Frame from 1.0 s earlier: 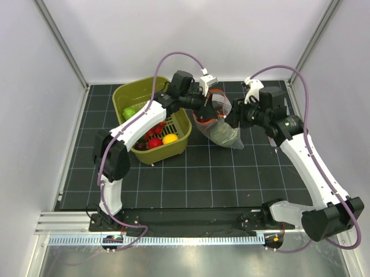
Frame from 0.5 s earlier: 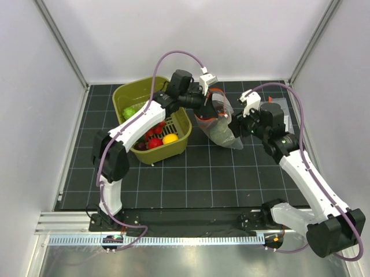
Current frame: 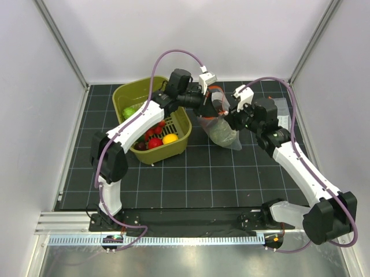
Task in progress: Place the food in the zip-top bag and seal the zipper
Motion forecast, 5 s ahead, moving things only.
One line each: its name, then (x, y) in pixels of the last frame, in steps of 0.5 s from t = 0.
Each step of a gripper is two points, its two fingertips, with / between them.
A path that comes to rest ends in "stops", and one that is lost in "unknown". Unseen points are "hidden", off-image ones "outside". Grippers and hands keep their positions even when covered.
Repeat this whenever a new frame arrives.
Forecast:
clear zip-top bag with orange zipper: (220, 119) (219, 122) (217, 128) (217, 132) (215, 135) (218, 139) (228, 138) (236, 130) (230, 122) (225, 111) (225, 109)
green netted melon: (223, 133) (221, 135) (219, 140) (219, 143) (220, 144) (222, 145) (232, 144) (244, 138) (238, 132) (234, 118) (234, 118)
dark red apple: (210, 117) (210, 119) (210, 120) (210, 123) (206, 127) (206, 131) (217, 133) (228, 129) (222, 121) (218, 104) (217, 104)
orange fruit: hidden hidden hidden hidden hidden (203, 133) (213, 136) (222, 135) (216, 131) (214, 120) (213, 121)
robot's left gripper: (218, 115)/(218, 115) (216, 109)/(220, 116) (223, 108)/(221, 122) (228, 121)/(226, 129) (228, 126)/(228, 128) (228, 126)/(228, 127) (216, 118)/(216, 119) (207, 108)/(208, 109) (197, 102)/(200, 104) (184, 95)/(199, 102) (171, 95)/(186, 93)
robot's right gripper: (225, 117)/(230, 114) (226, 121)/(226, 121) (225, 127)/(225, 127) (225, 129)/(225, 129) (227, 129)/(227, 129) (235, 130)/(235, 130) (262, 125)/(262, 125) (273, 123)/(273, 123) (262, 109)/(271, 109) (255, 95)/(278, 100) (244, 91)/(264, 101)

